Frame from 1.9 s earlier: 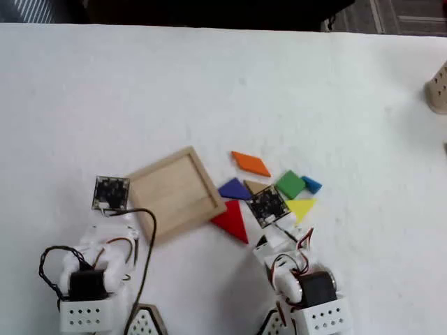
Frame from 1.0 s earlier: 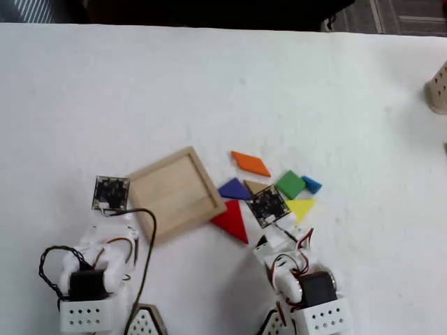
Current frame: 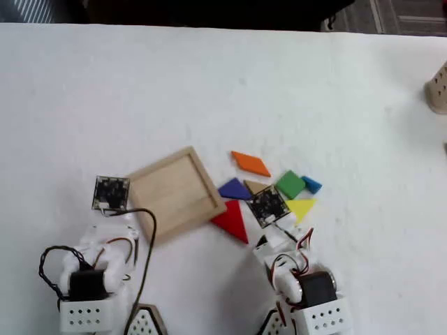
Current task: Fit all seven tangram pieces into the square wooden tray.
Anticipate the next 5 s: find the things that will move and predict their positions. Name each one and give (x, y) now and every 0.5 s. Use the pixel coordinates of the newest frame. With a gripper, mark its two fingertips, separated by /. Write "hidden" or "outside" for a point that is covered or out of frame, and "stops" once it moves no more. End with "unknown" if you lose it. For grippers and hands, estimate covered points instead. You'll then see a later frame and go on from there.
square wooden tray: (173, 195) (173, 195) (173, 195) (173, 195) (173, 195) (173, 194) (171, 189) (168, 181) (170, 178) stops
left gripper: (112, 207)/(122, 207) (111, 207)/(122, 207) (101, 202)/(133, 198) (94, 194)/(138, 189) (101, 191)/(141, 186) (106, 190)/(140, 182) (107, 183)/(138, 174) (110, 174)/(141, 165) (124, 155)/(152, 147) (118, 172)/(141, 166) (124, 191)/(152, 187)
right gripper: (272, 218)/(263, 223) (269, 220)/(260, 225) (282, 216)/(268, 224) (288, 214)/(271, 224) stops

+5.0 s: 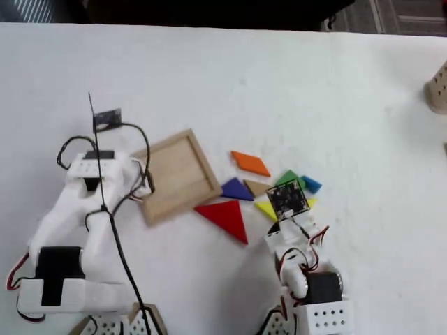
square wooden tray: (170, 177) (145, 184) (145, 184) (145, 184) (145, 184) (164, 175) (172, 171) (172, 171) (169, 172) (164, 176) (164, 176)
left gripper: (124, 191)/(152, 187) (93, 195)/(122, 184) (119, 177)/(147, 174) (129, 172)/(157, 171) (142, 157)/(168, 155) (176, 158)/(198, 160) (179, 148)/(199, 151) (145, 165)/(164, 164) (130, 181)/(144, 179) (120, 180)/(135, 177) (108, 167)/(130, 164)

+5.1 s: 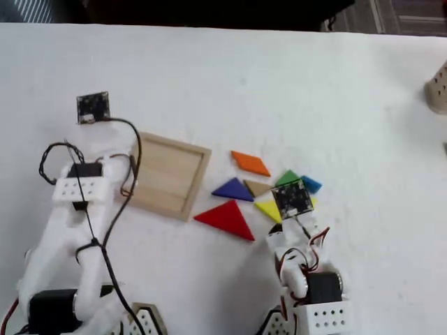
left gripper: (106, 164)/(129, 162) (98, 160)/(123, 157) (98, 160)/(129, 158) (98, 161)/(139, 158) (98, 161)/(140, 158) (100, 163)/(142, 159) (100, 164)/(142, 161) (100, 164)/(142, 161) (101, 165)/(142, 162) (98, 165)/(139, 161) (93, 167)/(133, 162)
right gripper: (291, 213)/(273, 223) (292, 204)/(269, 211) (261, 197)/(240, 210) (236, 188)/(218, 203) (234, 184)/(216, 200) (236, 185)/(220, 200) (238, 182)/(223, 197) (239, 181)/(227, 196) (244, 181)/(233, 194) (197, 166)/(186, 179) (184, 173)/(172, 186)

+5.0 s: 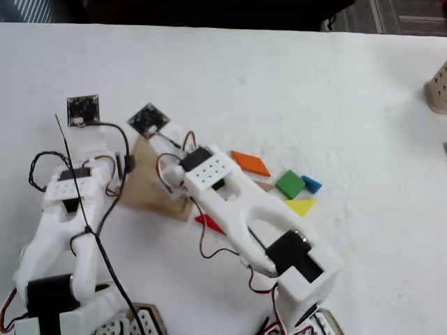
dark blue triangle: hidden (169, 198) (169, 198) hidden hidden hidden hidden hidden (156, 168) (154, 166) hidden
left gripper: (93, 167)/(133, 162) (93, 167)/(133, 162) (119, 171)/(160, 173) (159, 189)/(191, 202) (161, 195)/(186, 206) (170, 199)/(185, 206) (149, 183)/(168, 187) (146, 177)/(171, 180) (142, 169)/(172, 170) (140, 168)/(163, 169) (148, 177)/(171, 180)
right gripper: (184, 173)/(172, 186) (206, 161)/(192, 176) (238, 158)/(221, 170) (254, 158)/(235, 170) stops

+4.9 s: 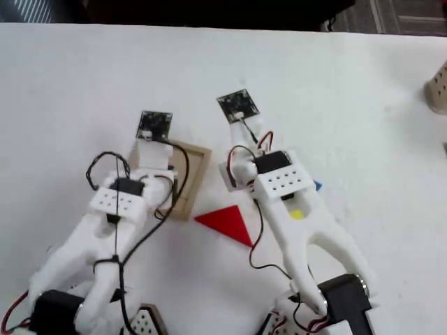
square wooden tray: (164, 176) (164, 176) (164, 174) (157, 167) (154, 163) (154, 163) (166, 164) (184, 164) stops
dark blue triangle: hidden hidden hidden (144, 137) (144, 137) (144, 137) (151, 141) (161, 147) stops
left gripper: (148, 179)/(172, 182) (146, 169)/(166, 171) (145, 159)/(162, 160) (139, 152)/(155, 152) (109, 149)/(126, 147) (90, 152)/(106, 149) (117, 165)/(131, 163) (133, 170)/(147, 168) (107, 161)/(122, 156) (90, 159)/(105, 153) (87, 159)/(103, 153)
right gripper: (256, 157)/(237, 168) (256, 157)/(237, 168) (256, 156)/(237, 167) (256, 156)/(237, 167) (256, 156)/(237, 167) (256, 156)/(237, 167) (257, 156)/(238, 166) (255, 156)/(235, 166) (242, 167)/(220, 176) (230, 177)/(210, 187) (235, 180)/(218, 187)

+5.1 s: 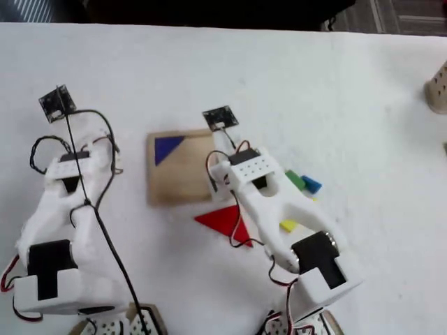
square wooden tray: (186, 166) (192, 179) (197, 191) (200, 199) (200, 199) (200, 199) (200, 199) (199, 198) (194, 197) stops
dark blue triangle: (166, 147) (170, 160) (174, 173) (176, 181) (176, 182) (177, 183) (177, 183) (177, 183) hidden (168, 177) (168, 177)
large red triangle: (228, 223) (231, 233) (234, 242) (236, 248) stops
left gripper: (87, 159)/(103, 153) (94, 160)/(109, 154) (101, 161)/(116, 156) (124, 164)/(139, 162) (151, 172)/(167, 172) (139, 165)/(154, 165) (129, 165)/(145, 165) (159, 182)/(175, 185) (161, 189)/(177, 192) (149, 187)/(171, 191) (126, 177)/(156, 178)
right gripper: (237, 180)/(221, 187) (250, 181)/(233, 188) (264, 182)/(246, 188) (274, 182)/(256, 188) (276, 182)/(258, 187) (278, 178)/(259, 183) (274, 171)/(254, 176) (270, 167)/(250, 172) (272, 166)/(252, 171) (273, 166)/(253, 171) (264, 163)/(247, 172)

